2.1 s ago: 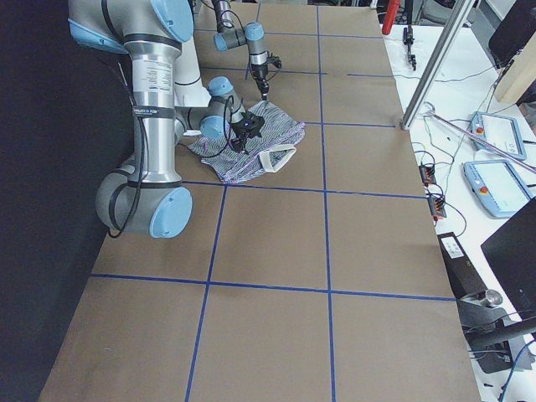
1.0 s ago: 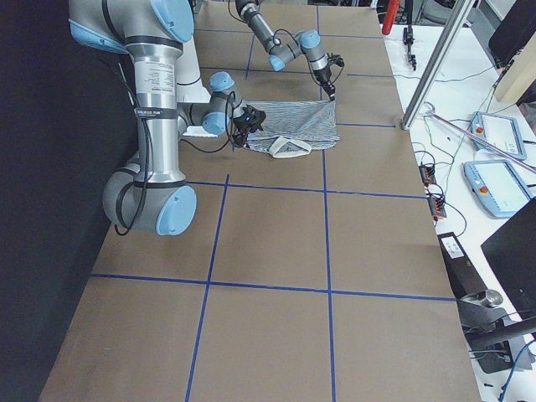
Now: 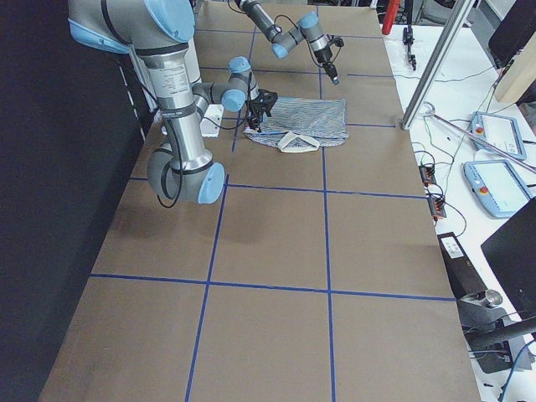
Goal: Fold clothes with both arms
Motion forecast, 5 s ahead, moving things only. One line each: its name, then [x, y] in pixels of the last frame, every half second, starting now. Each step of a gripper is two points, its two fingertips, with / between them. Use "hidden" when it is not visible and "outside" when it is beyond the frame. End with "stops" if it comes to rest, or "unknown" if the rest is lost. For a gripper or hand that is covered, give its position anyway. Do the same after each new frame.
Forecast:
robot's left gripper: [335, 84]/[337, 85] [329, 79]/[331, 80] stops
robot's right gripper: [269, 118]/[260, 132] [261, 119]/[260, 132] [258, 124]/[259, 135] [257, 127]/[259, 138] [257, 133]/[258, 144] [255, 145]/[257, 157] [265, 132]/[268, 144] [272, 123]/[275, 134] [273, 125]/[276, 136] [275, 130]/[278, 140] [278, 139]/[281, 151]

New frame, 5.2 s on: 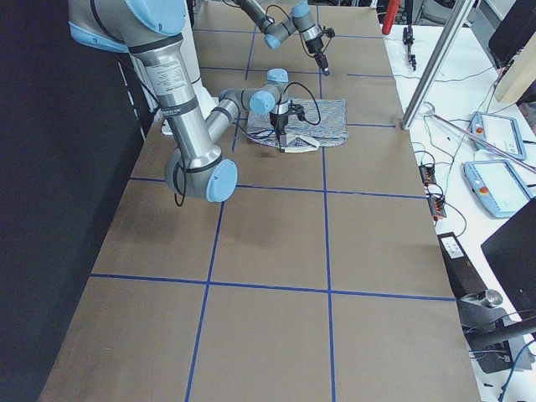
robot's right gripper: [278, 141]/[282, 152] [281, 130]/[285, 141] [284, 123]/[287, 134] [284, 126]/[287, 137] [283, 130]/[287, 141] [285, 138]/[289, 149] [283, 141]/[287, 152] [294, 125]/[297, 137] [297, 125]/[300, 137] [298, 131]/[300, 143] [297, 140]/[301, 152]

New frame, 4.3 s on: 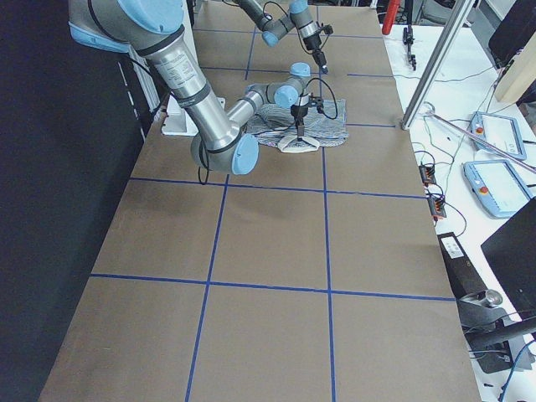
robot's left gripper: [324, 74]/[326, 75] [324, 74]/[326, 74] [324, 73]/[326, 74] [323, 71]/[326, 72] [322, 69]/[325, 70] [321, 66]/[324, 67] [321, 64]/[324, 64] [320, 62]/[322, 62] [319, 60]/[321, 60] stops
robot's right gripper: [297, 129]/[299, 141] [298, 136]/[301, 148] [297, 147]/[301, 160] [295, 155]/[300, 168] [299, 149]/[304, 162] [314, 137]/[318, 149] [322, 140]/[325, 153] [322, 143]/[326, 155] [322, 146]/[325, 158] [325, 152]/[330, 165] [322, 149]/[327, 163]

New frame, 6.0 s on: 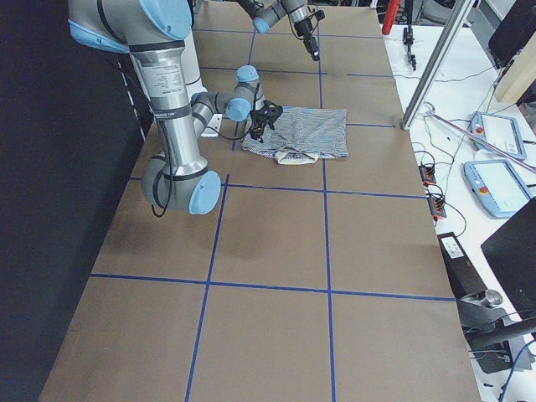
robot's left gripper: [316, 62]/[318, 62] [316, 64]/[318, 64] [316, 64]/[318, 64] [316, 64]/[318, 64] [313, 67]/[316, 67] [287, 84]/[291, 84] [264, 97]/[268, 99] [255, 101]/[258, 104] [252, 104]/[255, 106] stops
robot's right gripper: [272, 130]/[261, 143] [260, 139]/[249, 149] [257, 143]/[248, 151] [252, 148]/[252, 149] [252, 145]/[251, 146] stops

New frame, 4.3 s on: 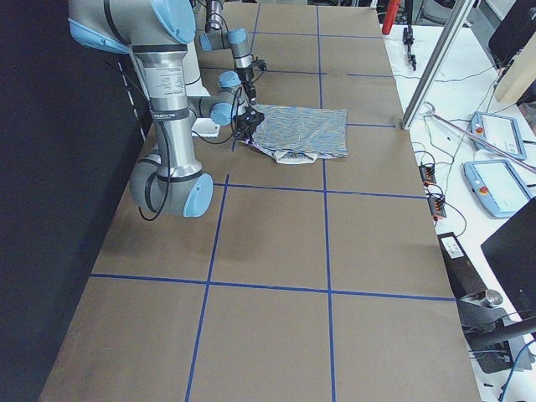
striped shirt with white collar: [296, 133] [296, 133] [295, 132] [291, 128] [286, 124] [290, 124] [296, 124] [301, 125] stops
robot's left gripper: [252, 104]/[254, 106] [253, 106]/[253, 106] [254, 101]/[254, 101] [249, 86]/[249, 86] [242, 77]/[242, 77] [263, 75]/[264, 75] [290, 77]/[290, 77] [316, 89]/[316, 89] [337, 88]/[340, 91] [317, 96]/[317, 96] [296, 107]/[296, 107]
robot's right gripper: [251, 143]/[251, 143] [252, 143]/[251, 143] [251, 141]/[251, 141] [250, 132]/[249, 132] [249, 124]/[248, 124] [275, 115]/[274, 116] [301, 120]/[300, 121] [321, 132]/[319, 133] [345, 135]/[339, 142] [344, 128]/[337, 137] [342, 125]/[334, 136]

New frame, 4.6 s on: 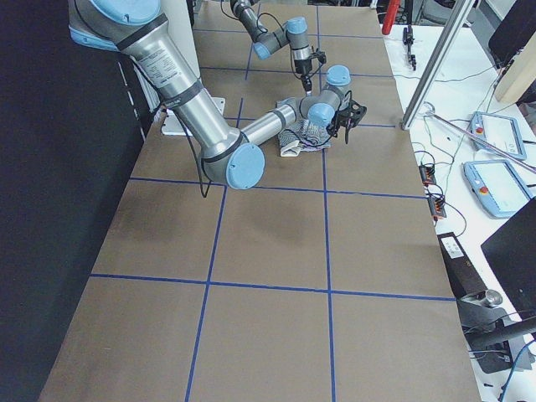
robot's left gripper: [310, 99]/[310, 99] [295, 108]/[295, 108] [299, 112]/[299, 112] [317, 112]/[317, 112] [347, 103]/[347, 103] [346, 84]/[346, 84] [341, 77]/[341, 77] stops
robot's right gripper: [343, 127]/[335, 137] [342, 125]/[334, 135] [341, 125]/[333, 135] [338, 128]/[330, 138] [333, 129]/[324, 140] [305, 118]/[298, 127] [287, 119]/[287, 119] [298, 121]/[298, 121] [309, 126]/[309, 126] [329, 129]/[329, 129] [351, 130]/[351, 130]

